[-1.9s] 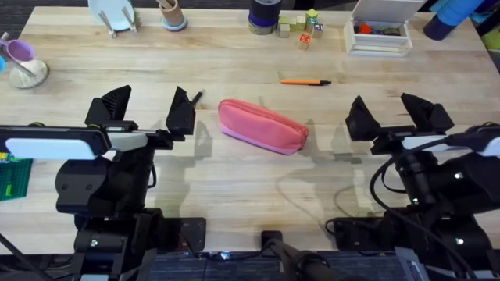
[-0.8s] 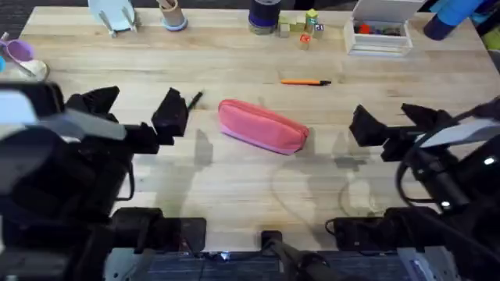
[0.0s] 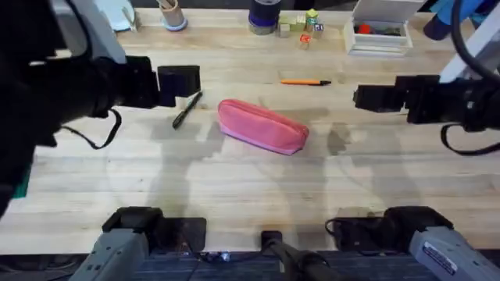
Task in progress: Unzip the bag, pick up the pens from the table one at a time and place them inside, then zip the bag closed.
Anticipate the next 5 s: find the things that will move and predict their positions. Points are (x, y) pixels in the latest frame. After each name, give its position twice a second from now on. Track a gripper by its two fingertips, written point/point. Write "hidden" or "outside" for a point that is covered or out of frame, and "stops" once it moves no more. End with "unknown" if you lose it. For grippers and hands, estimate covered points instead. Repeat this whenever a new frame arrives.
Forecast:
robot's left gripper: (142, 71)/(188, 73) (146, 71)/(191, 78) (154, 60)/(193, 90) (156, 55)/(191, 93) (191, 59)/(208, 104) (214, 75)/(221, 115) (215, 77)/(222, 115) (219, 82)/(224, 117) (228, 85)/(232, 118) (234, 102)/(234, 104) (234, 103)/(234, 103)
robot's right gripper: (358, 94)/(398, 94) (358, 93)/(398, 93) (358, 91)/(399, 91) (358, 91)/(399, 91) (358, 91)/(399, 91) (358, 91)/(399, 90) (358, 91)/(399, 91) (358, 91)/(399, 90) (358, 91)/(399, 91) (358, 91)/(399, 91) (350, 98)/(386, 98)

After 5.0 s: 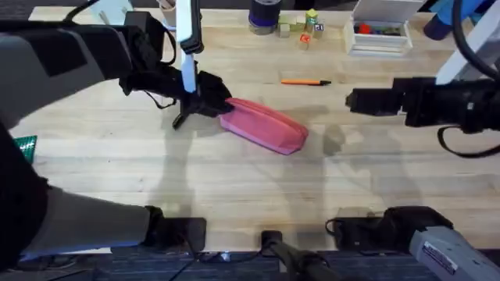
robot's right gripper: (350, 98)/(386, 98) (334, 126)/(362, 128) (333, 126)/(361, 128) (329, 125)/(354, 141) (328, 117)/(343, 149) (326, 118)/(341, 150) (313, 119)/(331, 146) (297, 121)/(316, 146) (285, 116)/(304, 141) (292, 122)/(300, 134) (299, 122)/(301, 126)

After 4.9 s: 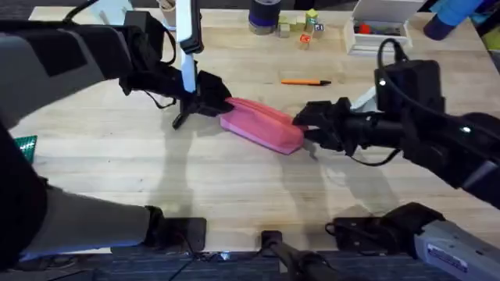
pink zippered pencil bag: (262, 125) (262, 125) (262, 125) (264, 122) (265, 119) (263, 118) stops
robot's right gripper: (296, 122)/(301, 129) (302, 122)/(302, 123) (303, 123)/(303, 123) (312, 126)/(313, 126) (306, 108)/(306, 108) (287, 106)/(287, 106) (278, 103)/(278, 103) (267, 93)/(267, 93) (244, 95)/(244, 95) (226, 93)/(226, 93) (222, 96)/(227, 96)

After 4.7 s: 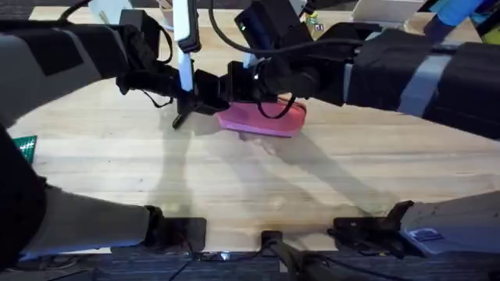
robot's left gripper: (231, 101)/(231, 101) (232, 102)/(232, 102) (232, 102)/(232, 102) (232, 86)/(236, 118) (232, 86)/(236, 119) (217, 85)/(225, 123) (203, 82)/(216, 127) stops
robot's right gripper: (225, 94)/(225, 94) (215, 94)/(238, 94) (246, 88)/(287, 81) (264, 76)/(305, 69) (256, 90)/(290, 66) (263, 96)/(283, 56) (267, 85)/(274, 37) (272, 71)/(272, 69) (267, 85)/(267, 85) (261, 100)/(261, 100) (256, 101)/(256, 101)

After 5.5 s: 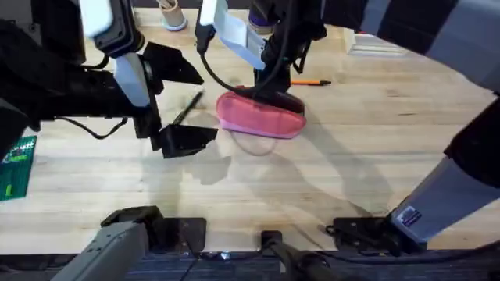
robot's right gripper: (253, 96)/(253, 96) (255, 106)/(255, 106) (256, 124)/(257, 95) (257, 130)/(257, 99) (263, 109)/(266, 70) (300, 58)/(323, 21) (319, 40)/outside (314, 57)/(321, 18) (301, 78)/(305, 47) (299, 88)/(302, 61) (297, 92)/(301, 67)

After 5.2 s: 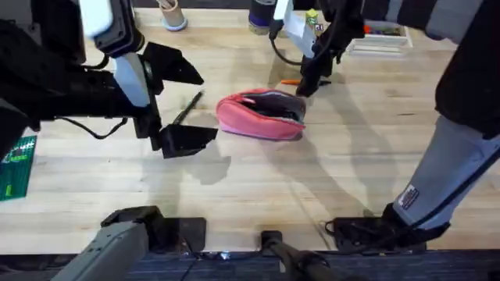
orange pen with black tip: (305, 82) (305, 83) (314, 74) (327, 62) (339, 52) (318, 67) (305, 92) (293, 104) (278, 109) (272, 110) (272, 112)
robot's right gripper: (296, 91)/(299, 72) (296, 81)/(296, 80) (297, 84)/(297, 84) (316, 56)/(316, 56) (324, 48)/(324, 48) (302, 60)/(302, 60) (293, 90)/(293, 90) (282, 102)/(282, 102) (264, 105)/(264, 104) (260, 117)/(258, 92) (263, 127)/(262, 95)

